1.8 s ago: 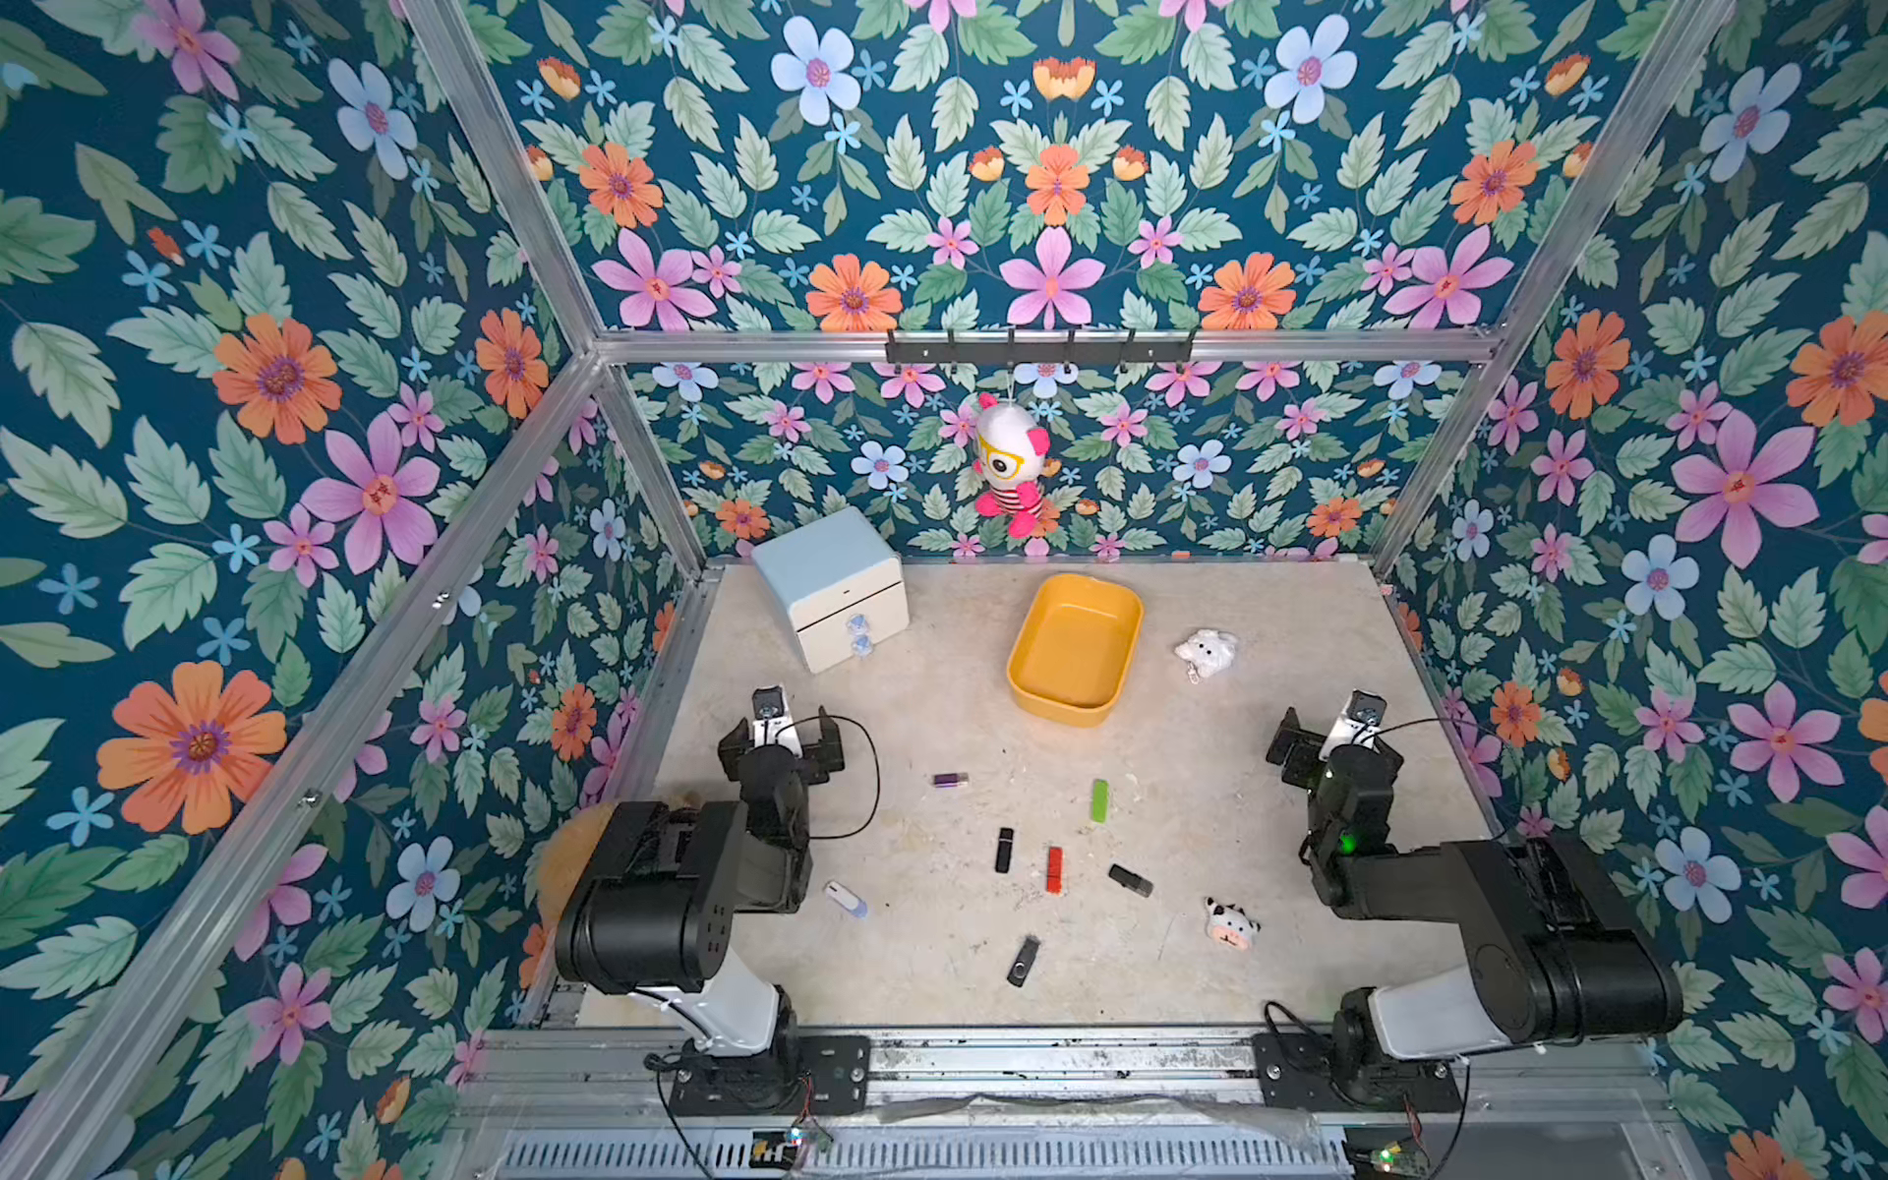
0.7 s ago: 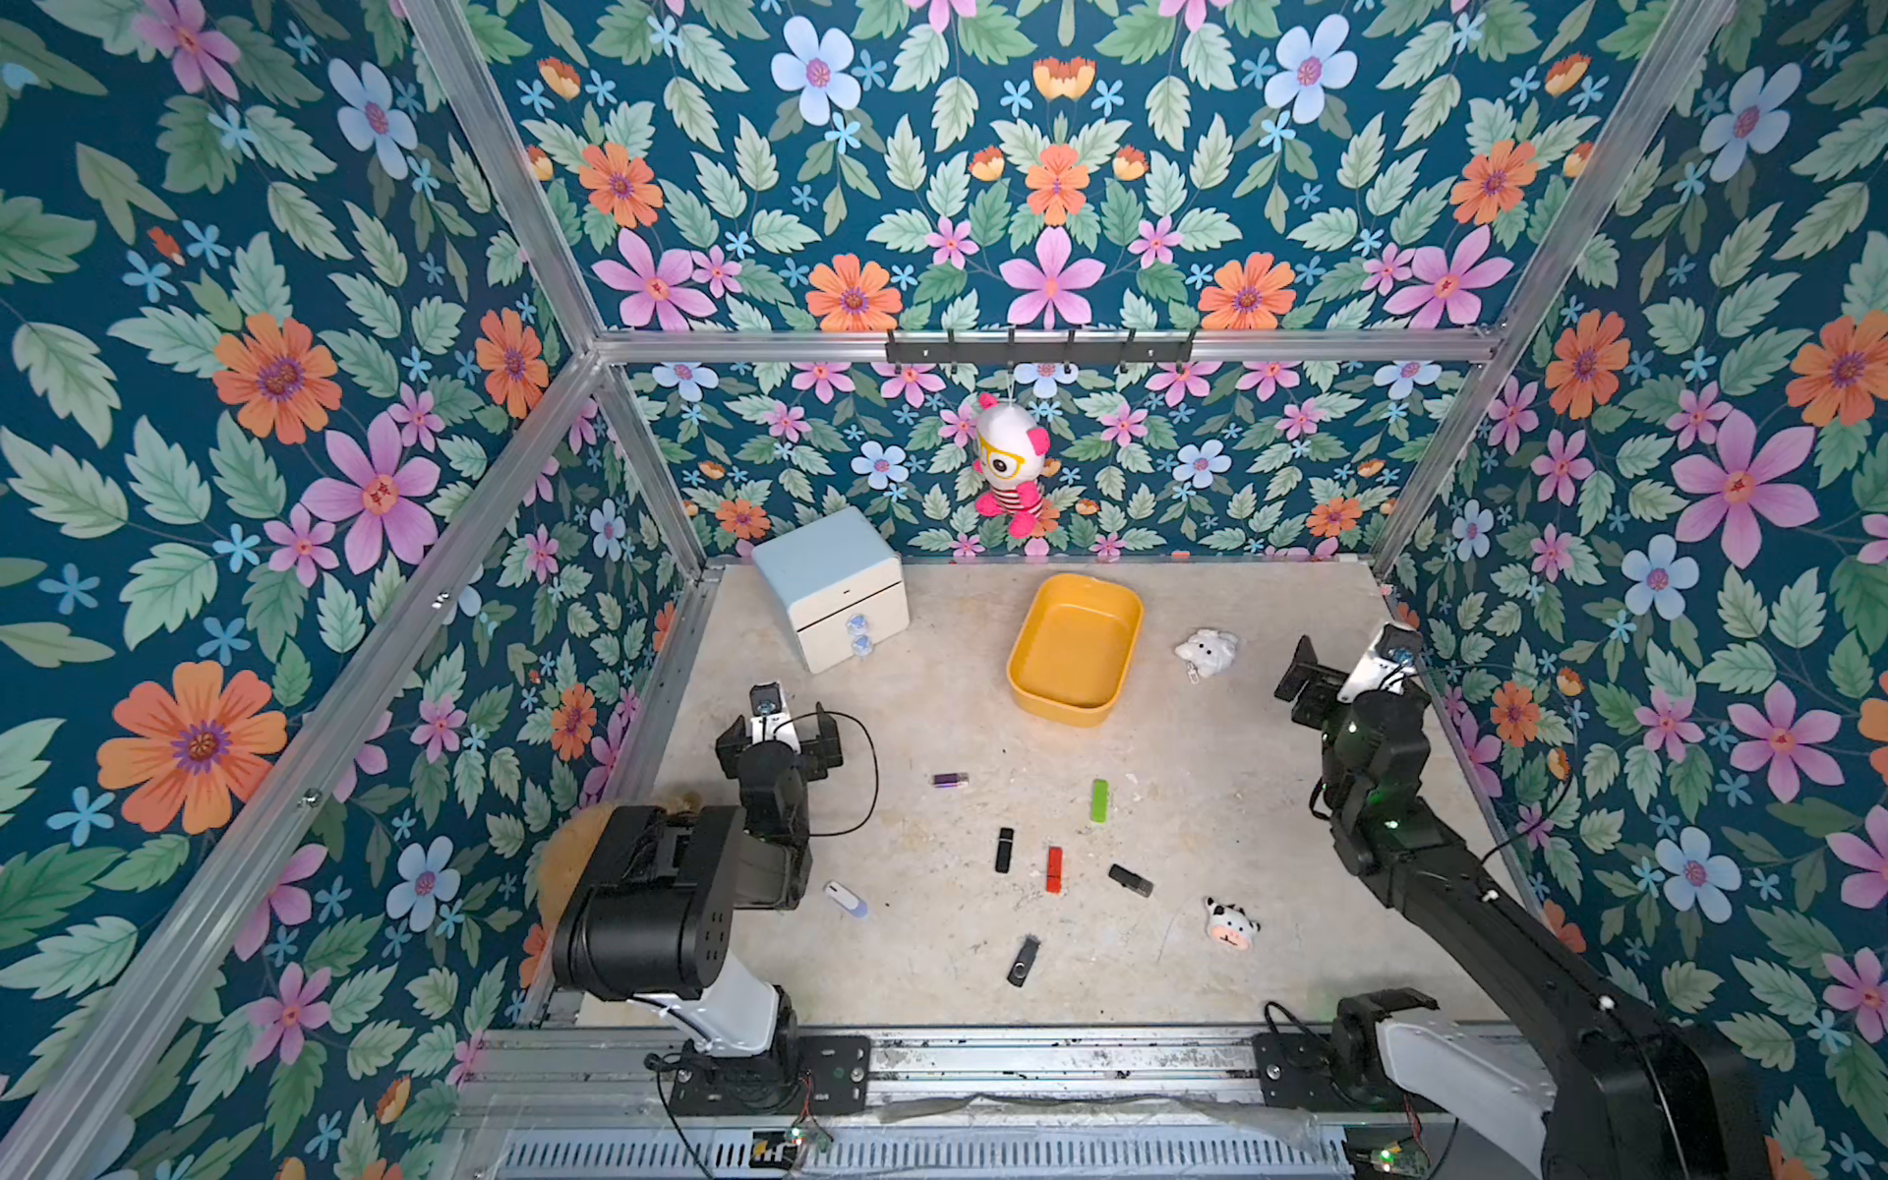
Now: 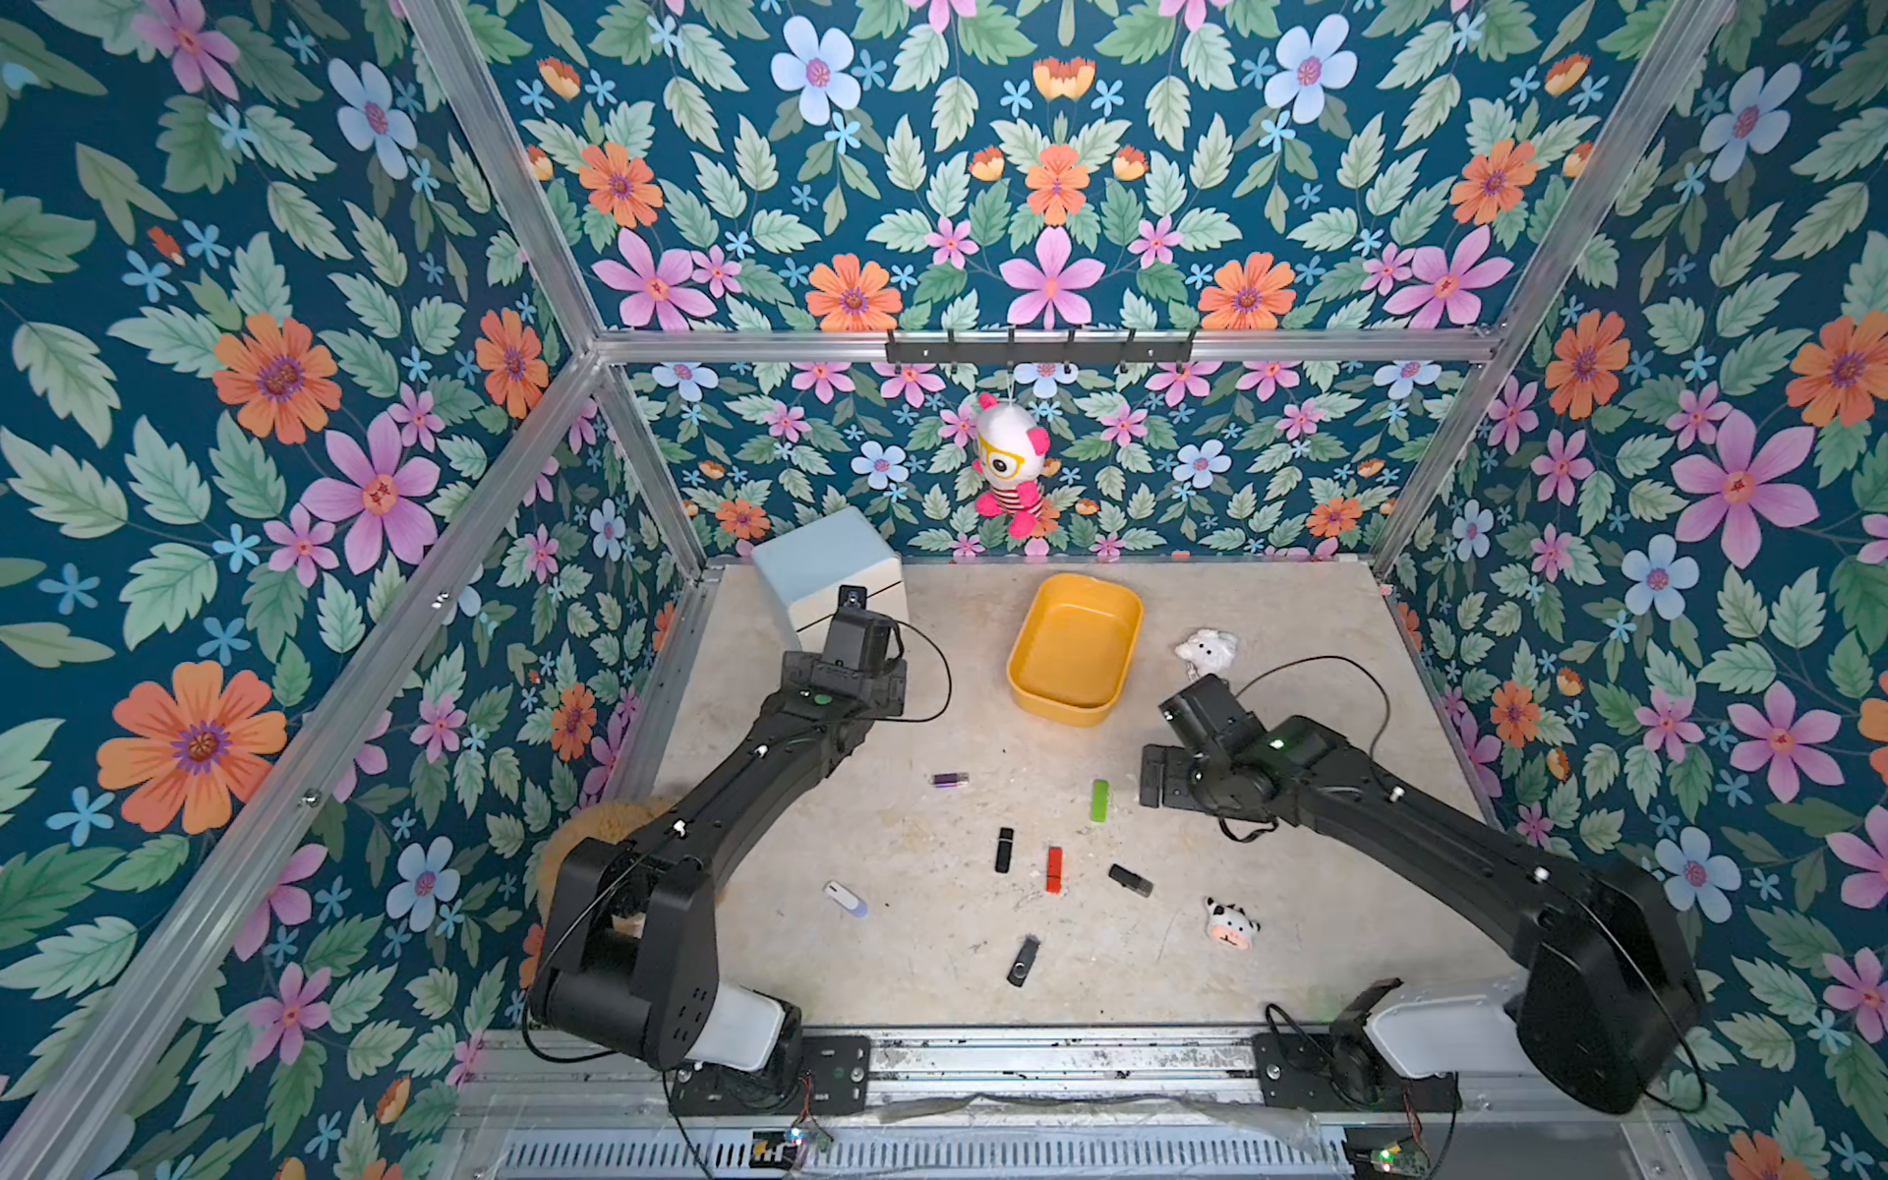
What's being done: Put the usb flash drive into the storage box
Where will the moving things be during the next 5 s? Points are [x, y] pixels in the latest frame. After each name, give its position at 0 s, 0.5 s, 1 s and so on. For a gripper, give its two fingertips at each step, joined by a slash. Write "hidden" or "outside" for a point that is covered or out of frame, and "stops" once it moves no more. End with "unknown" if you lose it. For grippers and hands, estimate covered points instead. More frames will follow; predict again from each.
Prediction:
green usb flash drive: [1097, 799] [1097, 799] [1097, 799] [1097, 799] [1099, 798] [1101, 796] [1106, 788] hidden hidden hidden [1139, 758]
robot's left gripper: [803, 667]/[876, 671] [807, 710]/[880, 711] [811, 728]/[883, 729] [821, 737]/[893, 740] [858, 751]/[927, 760] [887, 768]/[951, 782] [901, 777]/[961, 793] [902, 771]/[960, 787] [923, 758]/[963, 769] [922, 767]/[964, 780] [929, 775]/[959, 785]
robot's right gripper: [1149, 781]/[1223, 793] [1071, 798]/[1128, 799] [1069, 805]/[1113, 807] [1078, 807]/[1112, 809] [1093, 802]/[1112, 804] [1101, 803]/[1107, 804] [1102, 788]/[1111, 789] [1115, 775]/[1125, 776] [1131, 775]/[1141, 776] stops

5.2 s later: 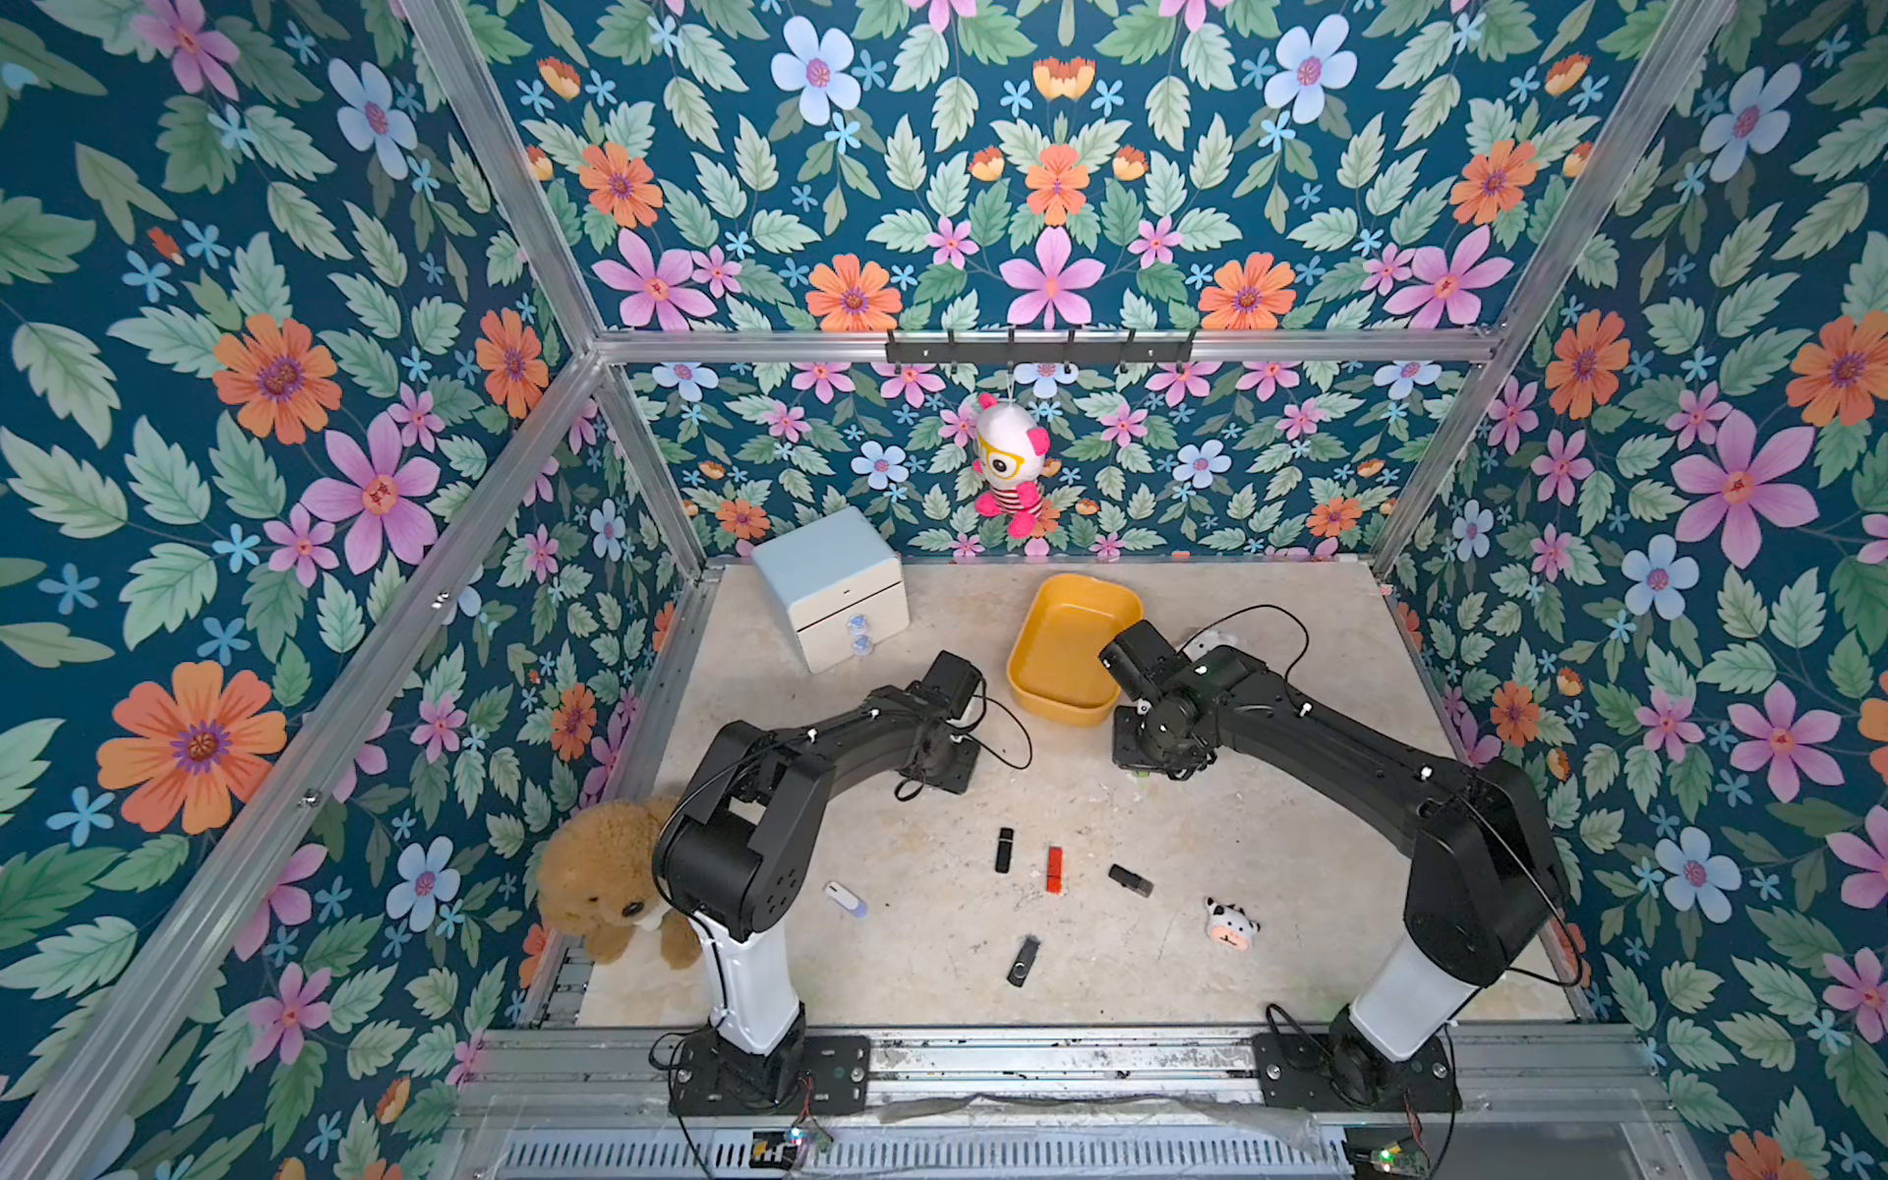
yellow storage box: [1077, 646] [1077, 646] [1077, 646] [1077, 646] [1077, 646] [1079, 648] [1084, 650] [1091, 651] [1094, 653] [1088, 671] [1074, 706]
green usb flash drive: [1139, 758] [1139, 752] [1136, 729] hidden hidden [1106, 646] [1108, 647] [1111, 648] [1112, 649] hidden hidden
robot's left gripper: [933, 778]/[959, 787] [939, 782]/[955, 787] [946, 785]/[948, 786] [944, 782]/[953, 785] [937, 799]/[946, 802] [938, 798]/[947, 800] [939, 796]/[948, 799] [940, 795]/[949, 798] [942, 783]/[952, 786] [933, 743]/[943, 746] [931, 732]/[941, 734]
robot's right gripper: [1135, 757]/[1145, 758] [1135, 750]/[1145, 751] [1133, 728]/[1143, 729] [1107, 675]/[1116, 676] [1086, 627]/[1094, 627] [1103, 644]/[1111, 645] [1104, 650]/[1112, 651] [1097, 652]/[1124, 653] [1074, 669]/[1123, 665] [1062, 715]/[1113, 709] [1036, 769]/[1090, 760]

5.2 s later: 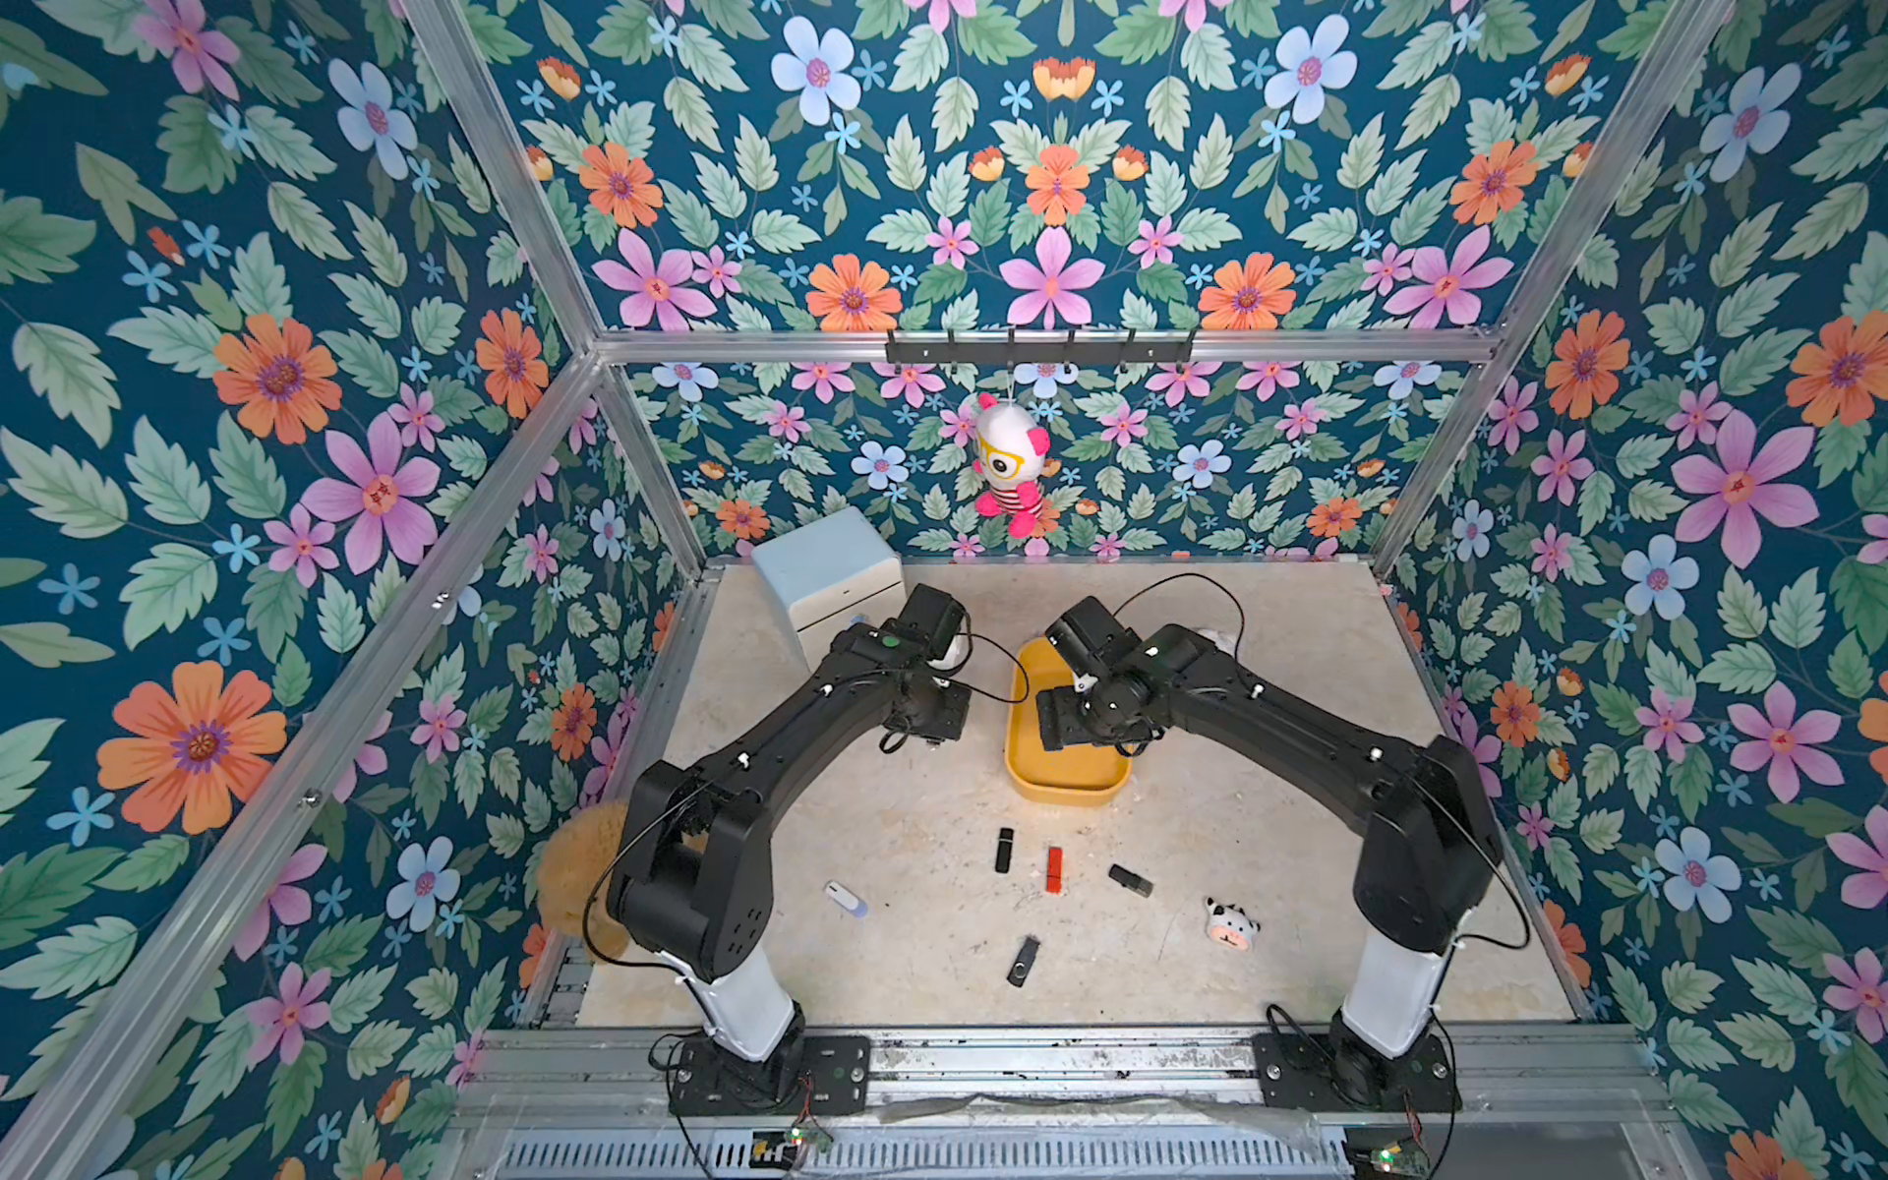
robot's left gripper: [936, 722]/[946, 724] [1017, 676]/[1026, 679] [1058, 702]/[1067, 705] [1054, 711]/[1063, 714] [1044, 714]/[1064, 721] [1034, 677]/[1073, 688] [936, 722]/[992, 729] [851, 846]/[926, 833] [817, 905]/[885, 865] [817, 918]/[878, 871] [817, 919]/[874, 881]
robot's right gripper: [1046, 733]/[1105, 728] [1194, 731]/[1264, 753] [1212, 769]/[1283, 802] [1205, 787]/[1275, 823] [1185, 800]/[1255, 832] [1175, 796]/[1246, 826] [1112, 853]/[1184, 850] [1099, 873]/[1168, 860] [1089, 860]/[1158, 846] stops

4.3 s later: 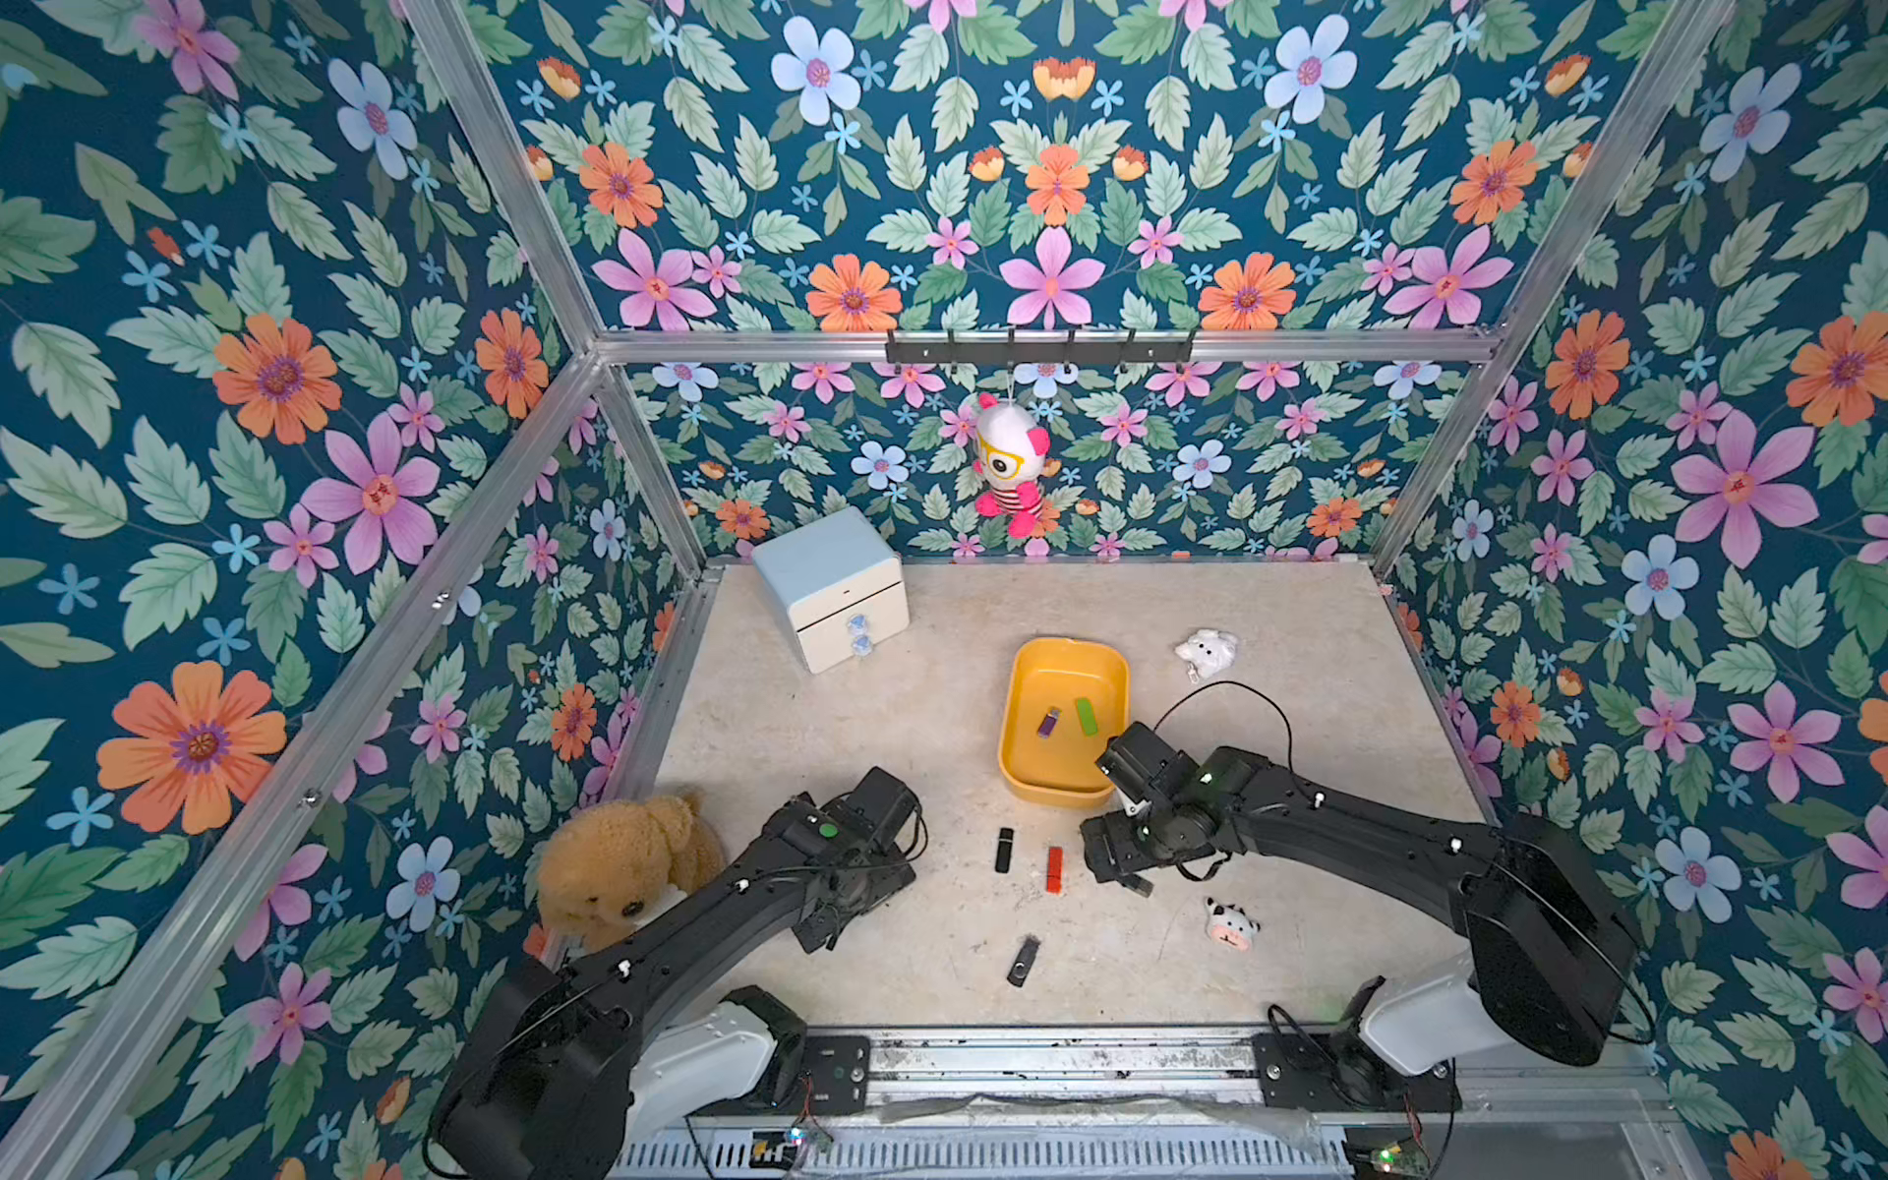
robot's left gripper: [822, 922]/[886, 878] [814, 920]/[872, 876] [823, 915]/[870, 886] [830, 910]/[857, 894] [837, 904]/[851, 896] [845, 896]/[859, 889] [848, 895]/[861, 888] [851, 894]/[864, 887] [851, 888]/[864, 882] [851, 882]/[865, 876] [856, 856]/[870, 850]
robot's right gripper: [1090, 861]/[1158, 845] [1091, 860]/[1159, 843] [1095, 862]/[1163, 844] [1097, 867]/[1165, 848] [1100, 880]/[1168, 860] [1096, 885]/[1154, 867] [1096, 894]/[1144, 877] [1101, 897]/[1138, 883] [1112, 896]/[1136, 886] stops

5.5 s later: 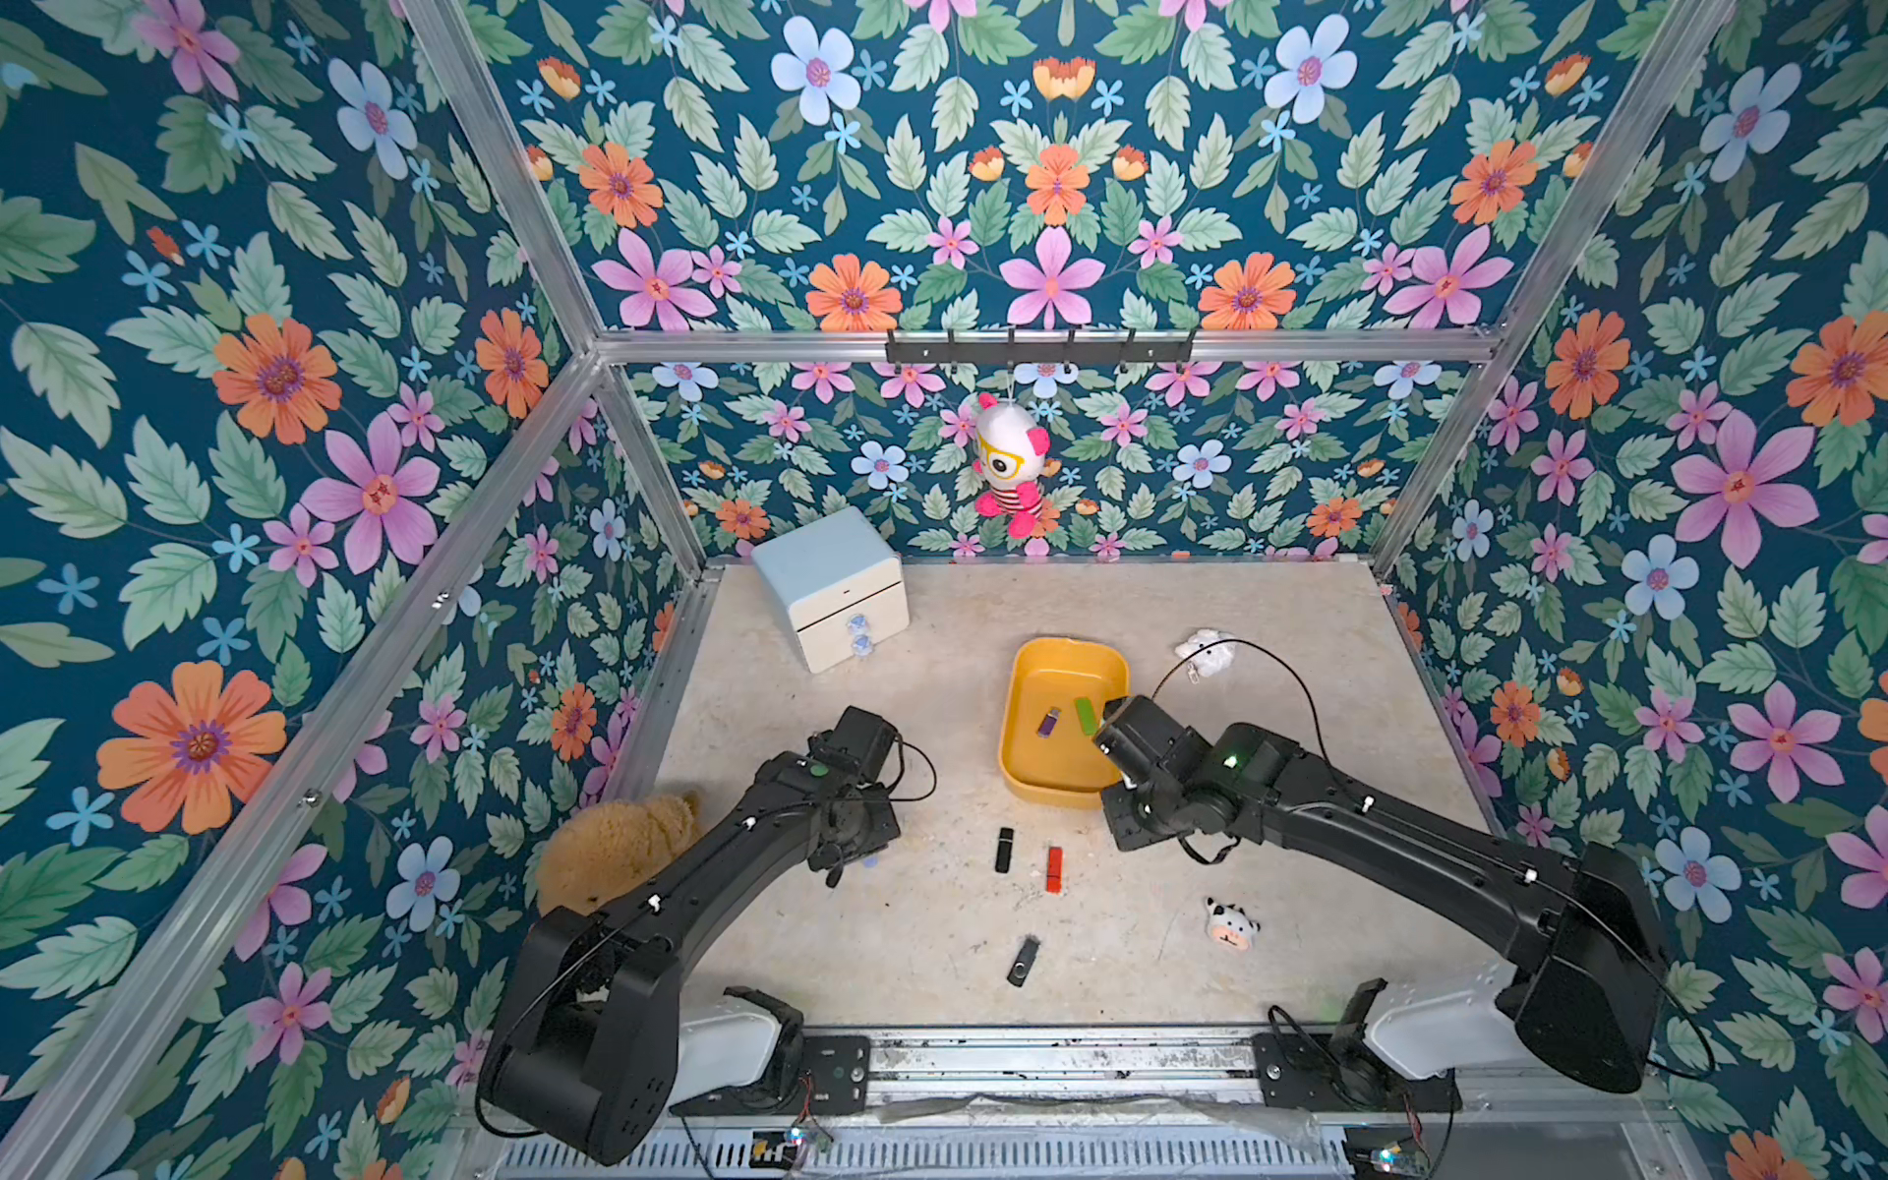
white usb flash drive: [855, 855] hidden [853, 855] [853, 855] [853, 855] hidden hidden [1041, 743] [1044, 760] stops
robot's left gripper: [857, 843]/[870, 838] [855, 837]/[868, 832] [851, 844]/[865, 838] [850, 846]/[863, 841] [850, 845]/[863, 840] [865, 768]/[879, 764] [968, 690]/[981, 689] [1033, 722]/[1046, 723] [1040, 749]/[1053, 751] [1044, 764]/[1057, 766] [1041, 765]/[1054, 767]
robot's right gripper: [1118, 819]/[1127, 816] [1080, 750]/[1089, 747] [1066, 753]/[1074, 750] [1069, 756]/[1077, 752] [1064, 757]/[1089, 746] [1069, 698]/[1103, 687] [1167, 731]/[1235, 729] [1211, 766]/[1290, 778] [1226, 779]/[1309, 795] stops

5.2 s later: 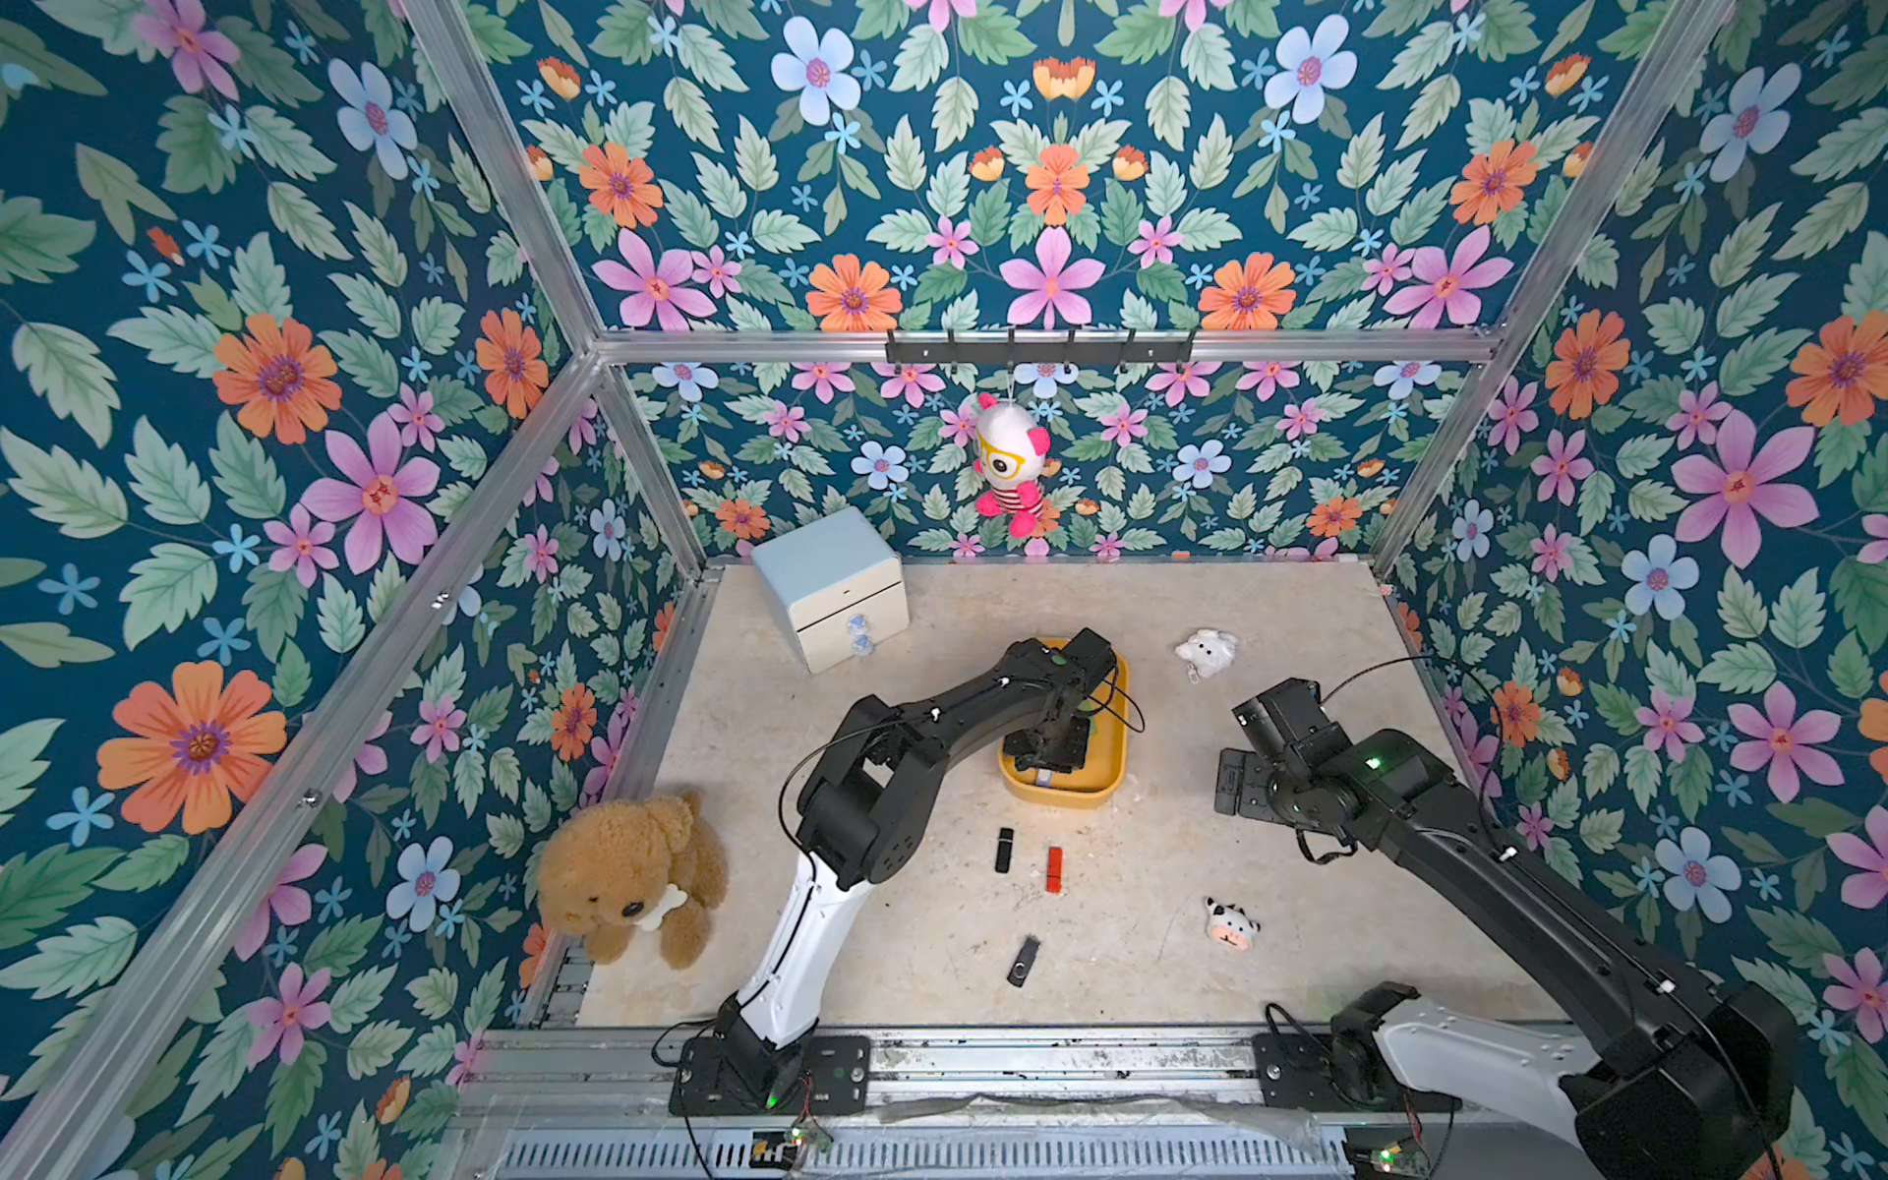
black usb flash drive: [1003, 850] [1003, 850] [1003, 850] [1003, 850] [1003, 850] [996, 850] [986, 852] [962, 857] [889, 835] [856, 835] [853, 841]
robot's left gripper: [1039, 762]/[1058, 766] [1038, 735]/[1070, 740] [981, 780]/[1017, 784] [974, 837]/[1010, 841] [979, 855]/[1014, 858] [986, 854]/[1006, 856] [988, 859]/[993, 860] [958, 859]/[969, 859] [878, 832]/[890, 830] [848, 835]/[860, 833] [847, 840]/[859, 838]
robot's right gripper: [1227, 786]/[1311, 802] [1225, 791]/[1308, 807] [1219, 800]/[1301, 817] [1209, 803]/[1290, 818] [1210, 806]/[1290, 822] [1198, 819]/[1278, 833] [1159, 832]/[1238, 839] [1118, 843]/[1195, 851] [1058, 852]/[1131, 854] [1021, 863]/[1085, 867] [1025, 873]/[1073, 877]

